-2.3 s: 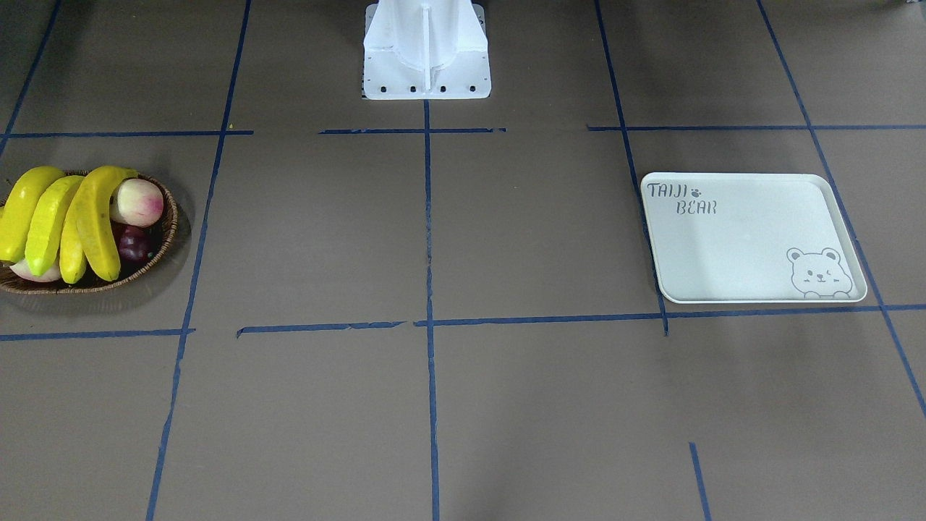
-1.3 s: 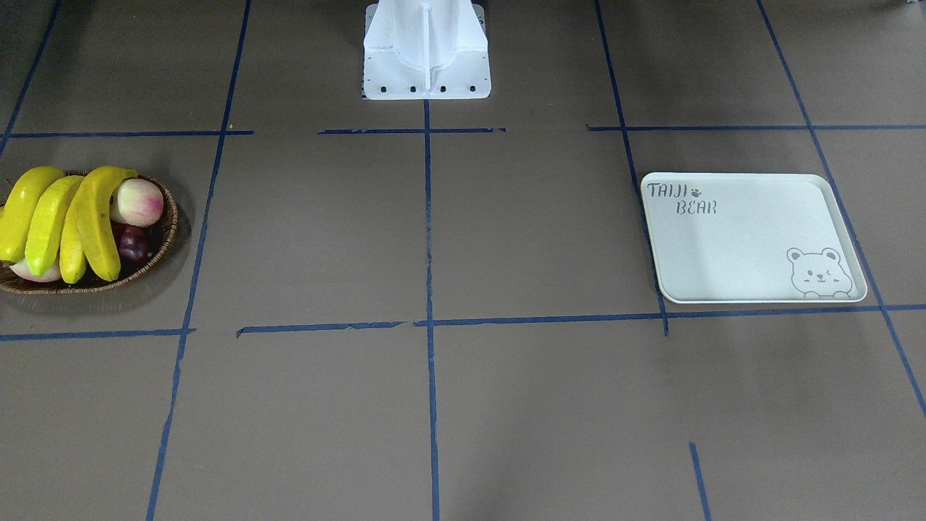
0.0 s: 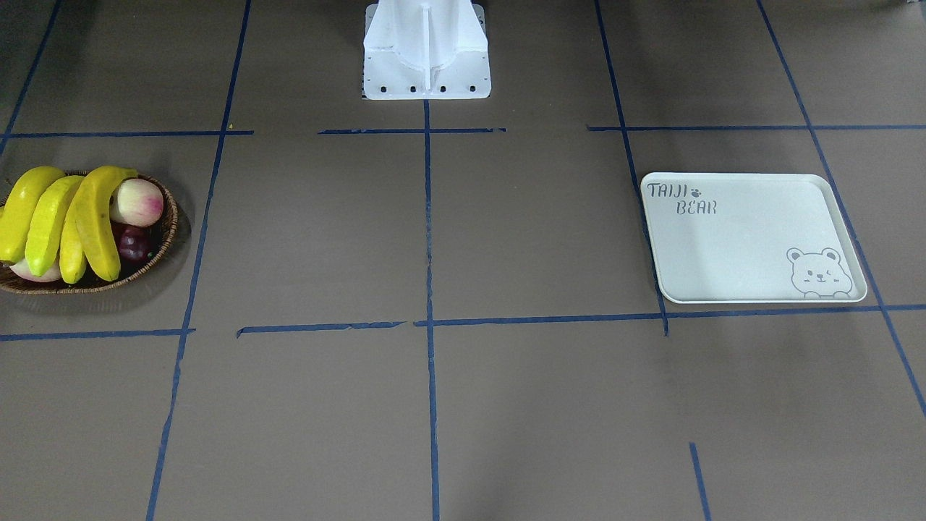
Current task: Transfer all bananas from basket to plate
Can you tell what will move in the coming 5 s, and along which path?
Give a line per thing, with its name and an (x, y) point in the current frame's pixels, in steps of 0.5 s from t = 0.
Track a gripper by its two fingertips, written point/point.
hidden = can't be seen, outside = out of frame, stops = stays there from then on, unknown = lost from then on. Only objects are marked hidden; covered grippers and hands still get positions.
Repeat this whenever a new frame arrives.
yellow banana: (97, 220) (97, 220) (97, 220) (97, 220) (97, 220) (97, 220) (96, 217) (95, 213) (160, 200) (264, 182) (367, 163)
robot's left gripper: outside outside outside outside outside outside outside outside outside (853, 217)/(808, 220) (728, 226)/(694, 227)
robot's right gripper: outside outside outside (41, 155)/outside (111, 170)/(61, 178) (125, 179)/(76, 185) (122, 183)/(83, 187) (115, 182)/(95, 185) (124, 159)/(104, 165) (253, 164)/(234, 170) (391, 130)/(373, 139)

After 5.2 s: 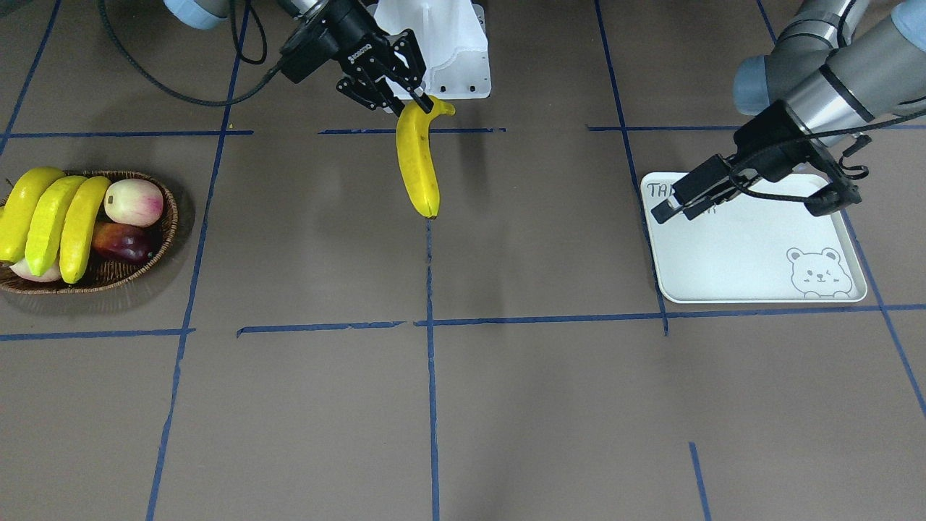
yellow banana: (417, 155) (432, 148) (441, 144) (446, 143) (446, 143) (491, 167) (550, 198) (615, 223) (700, 226) (785, 229) (807, 235)
robot's left gripper: (682, 216)/(654, 219) (560, 192)/(529, 191) (483, 182)/(447, 177) (455, 168)/(418, 162) (441, 163)/(418, 159) (439, 165)/(426, 163) (481, 200)/(469, 201) (630, 253)/(618, 256) (776, 248)/(762, 250) (815, 247)/(801, 251) (823, 245)/(795, 252)
robot's right gripper: (431, 109)/(414, 120) (449, 101)/(432, 112) (456, 97)/(438, 109) (458, 97)/(440, 108) (457, 99)/(439, 110) (465, 90)/(436, 109) (463, 85)/(420, 113) (427, 113)/(381, 136) (373, 153)/(320, 168) (315, 172)/(257, 187) (277, 187)/(218, 202)

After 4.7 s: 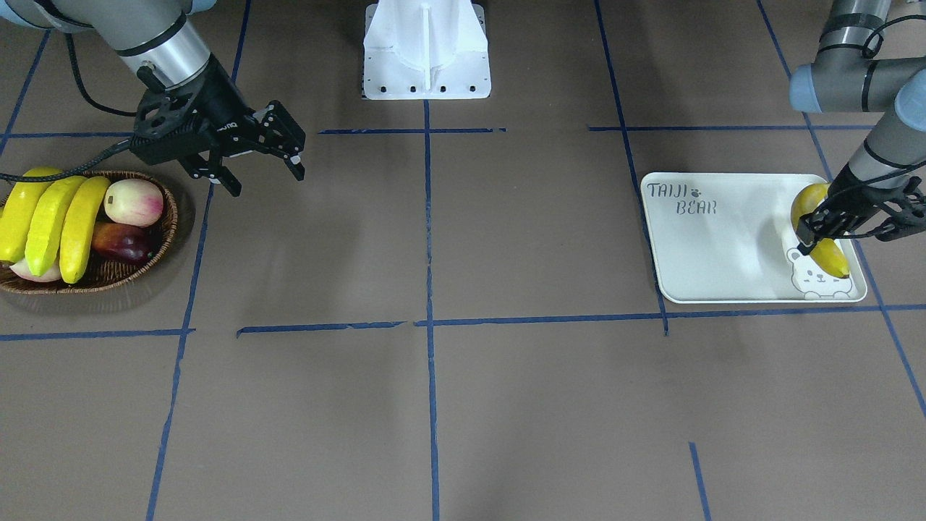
yellow banana: (815, 230) (803, 238) (794, 243) stops
robot's left gripper: (816, 248)/(802, 252) (827, 241)/(789, 249) (826, 229)/(786, 235) (824, 225)/(784, 230) (820, 223)/(782, 229) stops
robot's right gripper: (302, 176)/(243, 192) (255, 194)/(194, 210) (124, 194)/(60, 213) (54, 175)/outside (40, 175)/outside (56, 177)/outside (57, 180)/(6, 187) (53, 180)/(9, 186) (50, 180)/(12, 185) (44, 180)/(22, 183) (11, 148)/outside

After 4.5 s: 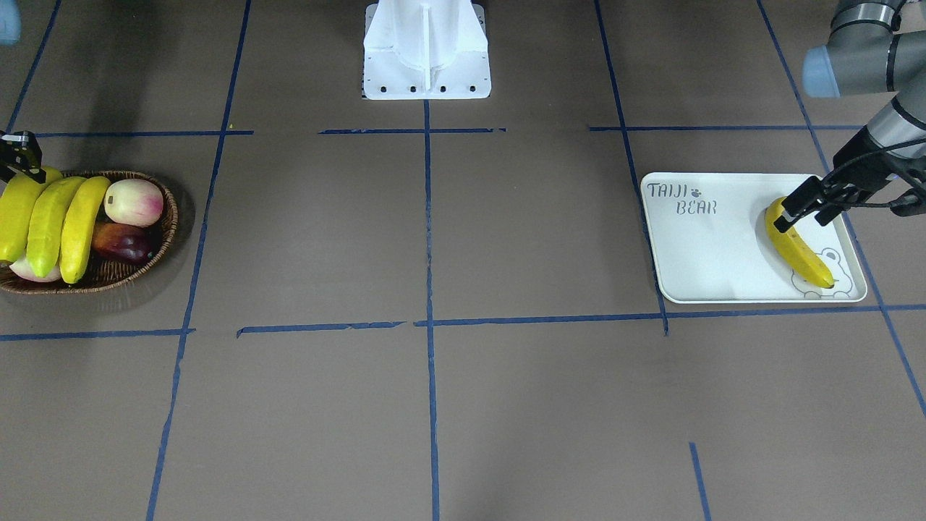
yellow banana: (17, 210) (22, 195) (26, 180) (86, 166) (212, 153) (339, 139) (423, 131) (424, 131) (424, 131) (425, 125) (546, 163)
robot's left gripper: (816, 223)/(778, 229) (815, 223)/(777, 229) (810, 224)/(773, 230) (743, 239)/(711, 247) (625, 210)/(592, 204) (521, 183)/(483, 166) (467, 155)/(427, 133) (439, 144)/(400, 122) (421, 140)/(403, 129) (422, 141)/(406, 133) (496, 193)/(482, 190)
robot's right gripper: (43, 179)/(21, 182) (8, 144)/outside outside (156, 140)/(135, 148) (346, 118)/(324, 129) (426, 96)/(407, 110) (437, 94)/(419, 108) (439, 92)/(420, 106) (440, 91)/(421, 105) (448, 70)/(406, 103) (426, 61)/(378, 98)

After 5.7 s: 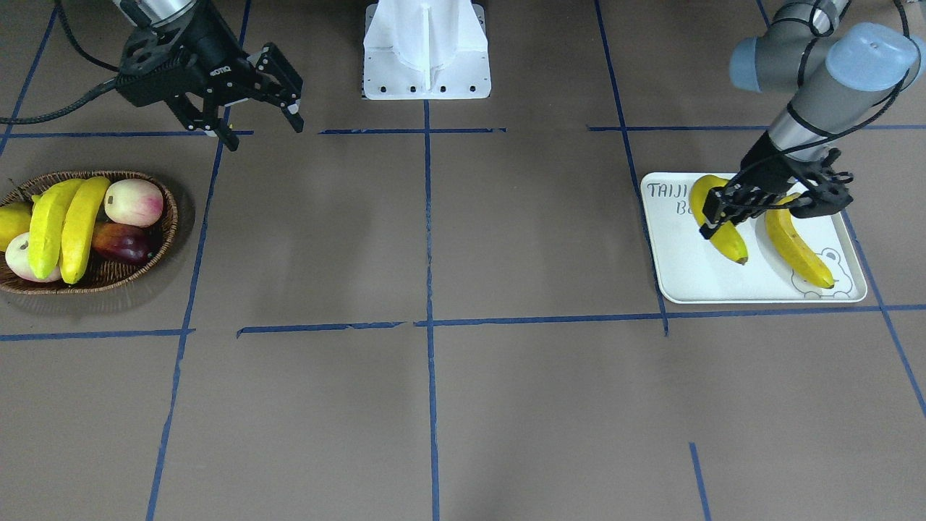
yellow banana: (716, 217) (733, 226) (749, 234) (762, 242) stops
greenish-yellow banana: (48, 223) (48, 223) (48, 223) (48, 223) (48, 223) (48, 223) (48, 223) (46, 224) (45, 226) (37, 224) (68, 222)
robot's left gripper: (714, 234)/(699, 236) (784, 222)/(767, 226) (808, 221)/(770, 231) (795, 217)/(752, 226) (788, 218)/(744, 228) (783, 220)/(740, 229) (781, 221)/(738, 231) stops
robot's right gripper: (302, 128)/(242, 146) (240, 152)/(176, 166) (212, 159)/(146, 173) (128, 161)/(61, 174) (75, 157)/(15, 167) (51, 168)/outside (55, 192)/(11, 193) (74, 193)/(31, 194) (73, 195)/(47, 196) (65, 196)/(49, 197) (11, 166)/outside

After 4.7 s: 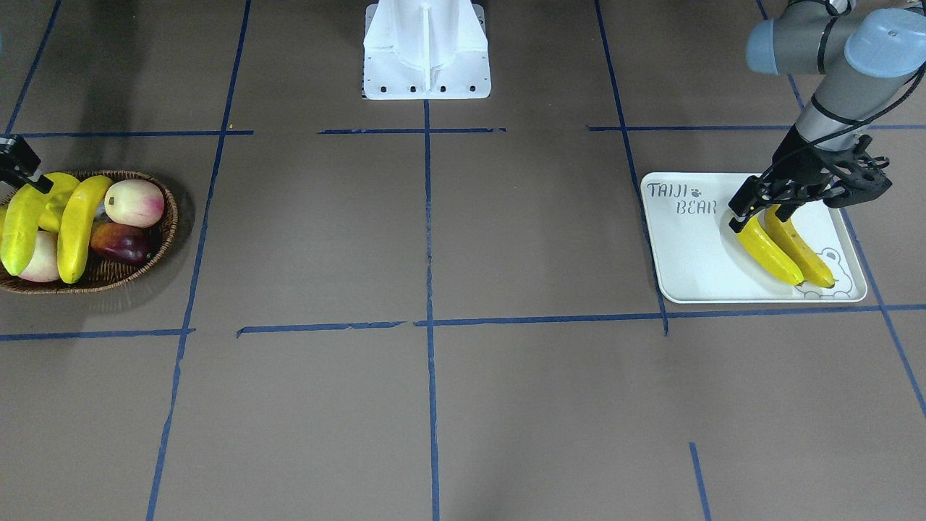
greenish-yellow banana: (26, 219) (91, 224) (155, 229) (248, 217) (374, 185) (408, 176) (412, 175) (412, 176) (415, 177) (507, 211) (628, 236)
robot's left gripper: (777, 220)/(734, 230) (773, 221)/(731, 231) (737, 228)/(697, 237) (632, 221)/(595, 226) (514, 182)/(476, 175) (454, 184)/(411, 176) (433, 191)/(390, 183) (413, 192)/(397, 190) (415, 194)/(399, 191) (502, 232)/(486, 233) (643, 254)/(627, 259)
robot's right gripper: (49, 189)/(33, 191) (4, 155)/outside (84, 177)/(68, 185) (310, 181)/(293, 190) (404, 147)/(388, 158) (415, 139)/(399, 150) (416, 138)/(400, 149) (416, 138)/(399, 149) (421, 129)/(387, 152) (395, 119)/(349, 152) (298, 145)/(251, 175)

